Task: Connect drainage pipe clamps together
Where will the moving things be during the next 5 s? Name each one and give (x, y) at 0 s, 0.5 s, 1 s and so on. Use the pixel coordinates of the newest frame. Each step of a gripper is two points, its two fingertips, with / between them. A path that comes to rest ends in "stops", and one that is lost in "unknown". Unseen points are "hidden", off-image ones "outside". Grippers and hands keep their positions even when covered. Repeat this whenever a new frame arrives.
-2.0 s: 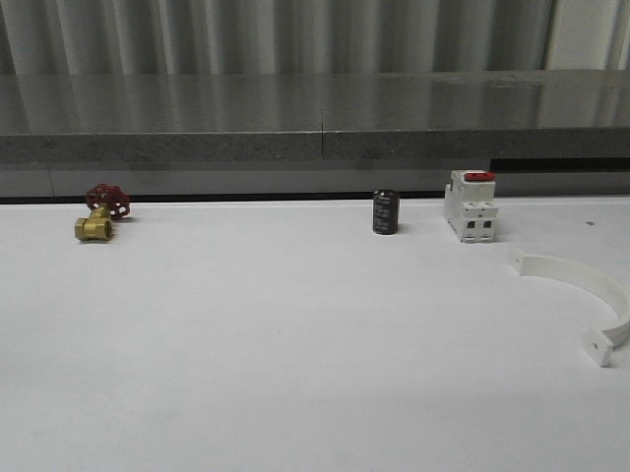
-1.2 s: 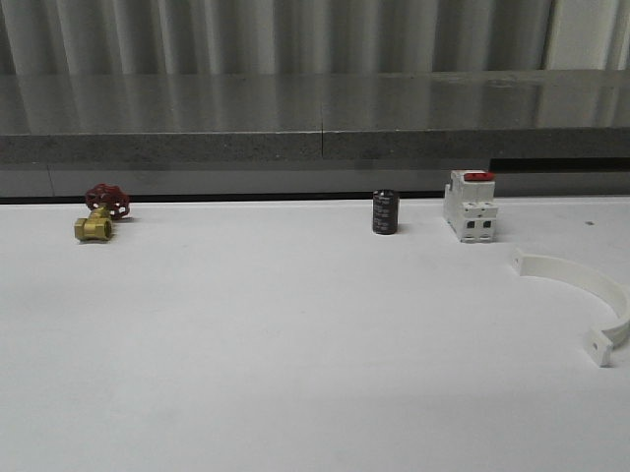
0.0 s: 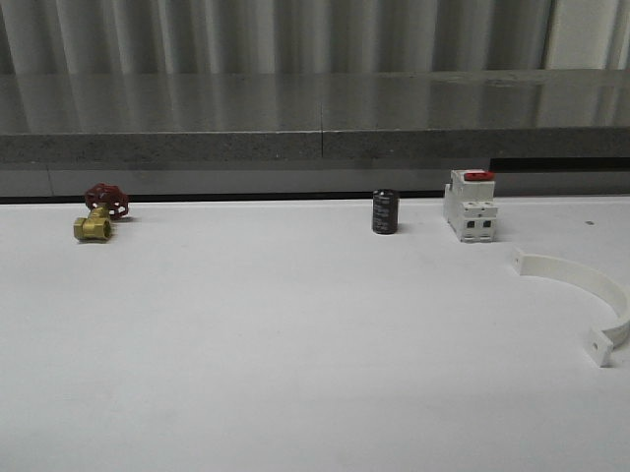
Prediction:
white half-ring pipe clamp: hidden hidden hidden hidden hidden hidden hidden (160, 206) (219, 255) (234, 273) (236, 284)
robot's left gripper: outside outside outside outside outside outside outside (146, 220)/(163, 217) (196, 265)/(212, 263) (199, 280)/(215, 279) (202, 296)/(219, 295)

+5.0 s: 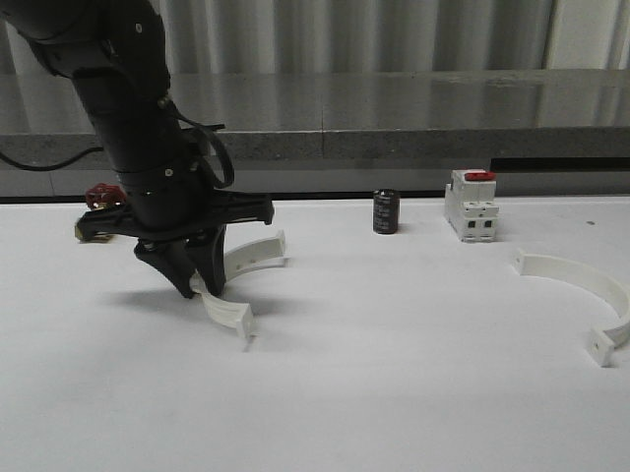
robot's left gripper: (202, 296)/(220, 295) (179, 291)/(248, 288) (150, 163)/(219, 160) outside outside outside outside stops
robot's right gripper: outside outside outside outside outside outside outside outside outside outside (596, 285)/outside

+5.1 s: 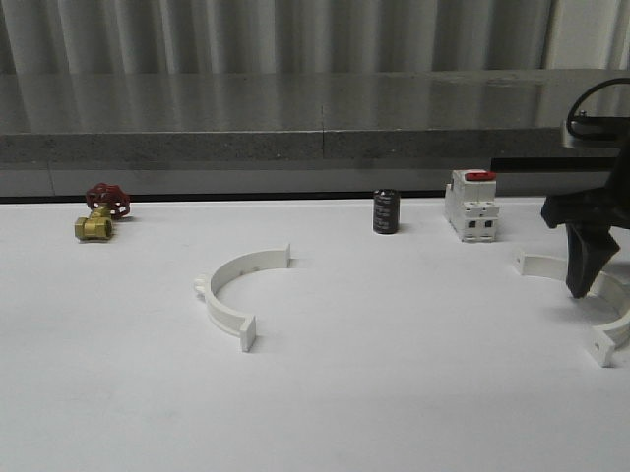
white half-ring pipe clamp: (584, 302) (579, 302) (574, 292) (498, 258) (396, 263) (325, 283) (320, 284) (317, 287) (307, 296) (299, 293) (297, 296)
robot's right gripper: (596, 294)/outside (617, 310)/outside (615, 304)/outside (508, 255)/(532, 258) (412, 264)/(436, 267) (340, 285)/(364, 288) (342, 286)/(365, 290) (342, 289)/(365, 293) (333, 306)/(356, 311) (319, 301)/(349, 309) (313, 299)/(357, 311)

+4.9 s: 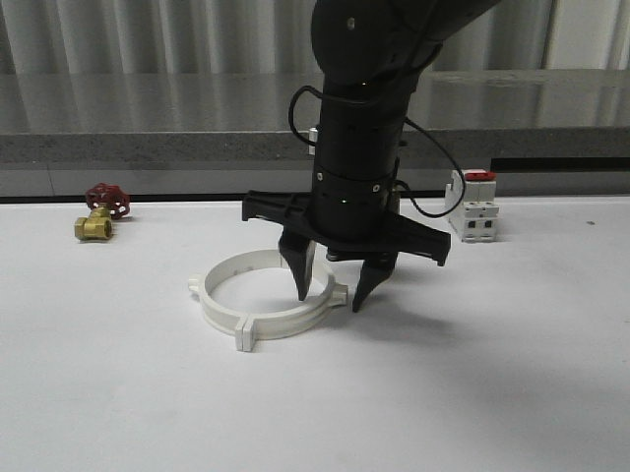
robot's right gripper: (312, 299)/(356, 311) (304, 264)/(357, 273) (321, 112)/(393, 119) outside outside outside outside outside outside outside outside

